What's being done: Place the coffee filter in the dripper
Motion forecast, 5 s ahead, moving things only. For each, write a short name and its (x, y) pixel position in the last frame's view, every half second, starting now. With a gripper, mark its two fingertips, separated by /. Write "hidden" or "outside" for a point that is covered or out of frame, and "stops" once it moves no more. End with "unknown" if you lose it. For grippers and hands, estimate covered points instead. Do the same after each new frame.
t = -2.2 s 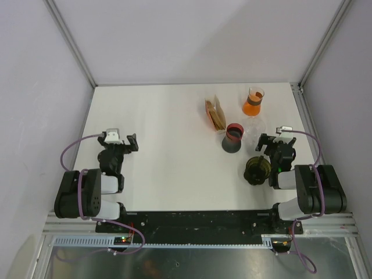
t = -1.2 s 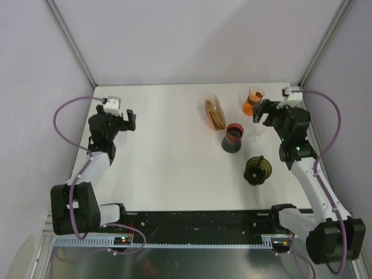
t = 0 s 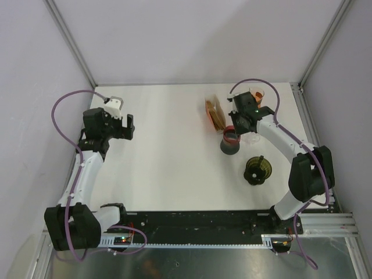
grey carafe with red rim: (230, 141) (203, 152) (170, 160) stops
olive green dripper: (257, 170) (257, 170) hidden hidden (257, 170) (257, 170) (257, 170) (252, 169) (231, 161) (209, 148) (201, 143)
robot's left gripper: (114, 123)/(134, 127) (114, 123)/(133, 128) (113, 126)/(132, 130) (113, 126)/(132, 131) (112, 126)/(132, 131) (116, 122)/(135, 128) (117, 120)/(135, 126) (118, 119)/(136, 125) (126, 117)/(142, 123) (178, 123)/(189, 138) (190, 135)/(195, 141)
robot's right gripper: (238, 131)/(238, 131) (195, 143)/(195, 143) (170, 148)/(170, 148) (166, 151)/(169, 144) (211, 129)/(229, 118) (261, 150)/(280, 158) (262, 160)/(276, 168) (260, 166)/(267, 170) (243, 170)/(243, 170) (218, 147)/(218, 147) (212, 146)/(212, 146)

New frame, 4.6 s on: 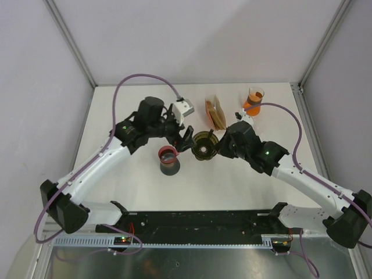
olive green dripper: (205, 145) (199, 142) (188, 156) (183, 164) (179, 169) (177, 166) (175, 153) (168, 148) stops
robot's left gripper: (185, 128)/(196, 144) (194, 136)/(195, 137) (186, 146)/(186, 146) (180, 158)/(180, 158) (180, 159)/(180, 159) (178, 159)/(178, 160) (150, 108)/(164, 124) (113, 109)/(133, 115) (114, 112)/(133, 118) stops
robot's right gripper: (215, 147)/(215, 147) (210, 146)/(210, 146) (206, 158)/(216, 142) (203, 166)/(204, 151) (195, 171)/(194, 160) (190, 167)/(190, 166) (192, 151)/(192, 149) (178, 148)/(178, 147) (178, 148)/(178, 147) (178, 147)/(178, 146) (180, 153)/(181, 140)

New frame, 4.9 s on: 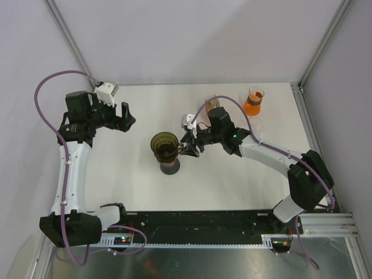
robot's right gripper: (180, 152)/(180, 142) (197, 136)/(203, 119) (219, 113)/(223, 111) (209, 107)/(212, 106) (209, 110)/(212, 109) (207, 110)/(209, 110) (208, 110)/(209, 110) (209, 110)/(209, 110) (210, 109)/(210, 109) (211, 107)/(211, 107) (212, 113)/(212, 113)

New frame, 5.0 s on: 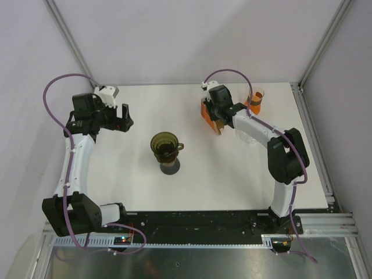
brown paper coffee filter: (214, 115) (214, 116) (214, 116) (214, 116) (214, 116) (215, 116) (215, 115) (214, 113) (209, 109) (205, 107) (203, 105)
robot's left gripper: (114, 118)/(132, 122) (114, 118)/(132, 122) (114, 118)/(132, 122) (114, 118)/(132, 122) (114, 118)/(132, 122) (114, 118)/(132, 122) (114, 118)/(132, 122) (114, 117)/(133, 122) (136, 102)/(155, 114) (184, 106)/(197, 128) (184, 101)/(196, 118)
robot's right gripper: (212, 114)/(212, 114) (211, 120)/(212, 119) (211, 120)/(212, 120) (213, 119)/(214, 119) (213, 122)/(214, 121) (214, 122)/(214, 122) (215, 120)/(215, 120) (215, 116)/(215, 116) (212, 109)/(212, 109) (203, 106)/(203, 106) (200, 103)/(200, 103)

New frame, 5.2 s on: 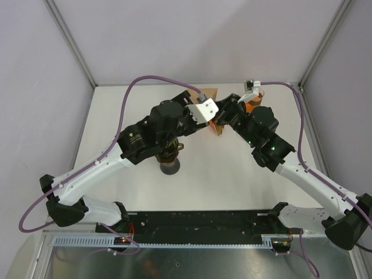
brown paper coffee filter: (203, 104) (204, 108) (201, 110) (200, 109) (197, 111) (190, 113) (177, 136) (173, 143) (166, 143) (164, 142) (163, 140)
robot's left gripper: (184, 99)/(196, 115) (190, 107)/(191, 107) (179, 102)/(179, 102) (180, 103)/(180, 103) (175, 102)/(178, 105) (152, 99)/(173, 115) (129, 102)/(153, 114) (148, 125)/(165, 138) (150, 129)/(160, 135) (154, 133)/(155, 134) (153, 135)/(153, 135)
robot's right gripper: (201, 103)/(201, 103) (200, 105)/(200, 105) (204, 111)/(209, 111) (194, 112)/(204, 113) (197, 111)/(197, 111) (196, 106)/(196, 106) (179, 134)/(179, 134) (175, 141)/(175, 141) (172, 142)/(172, 142) (170, 140)/(171, 139) (174, 142)/(175, 142)

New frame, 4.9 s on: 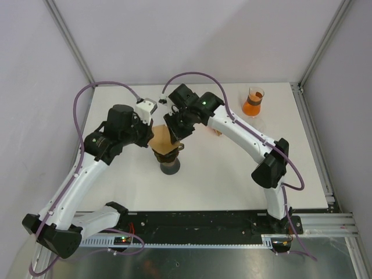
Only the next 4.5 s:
robot's left gripper: (153, 135)/(153, 135) (153, 136)/(153, 136) (154, 139)/(154, 139) (153, 140)/(155, 141) (148, 137)/(157, 142) (142, 131)/(158, 140) (117, 122)/(139, 128) (105, 126)/(126, 128) (108, 127)/(129, 129) (125, 129)/(140, 133)
robot's right gripper: (173, 143)/(175, 141) (174, 140)/(176, 139) (176, 138)/(178, 137) (177, 139)/(179, 138) (176, 139)/(179, 137) (173, 132)/(177, 130) (161, 134)/(161, 134) (165, 148)/(165, 148) (165, 149)/(165, 149) (163, 145)/(163, 145)

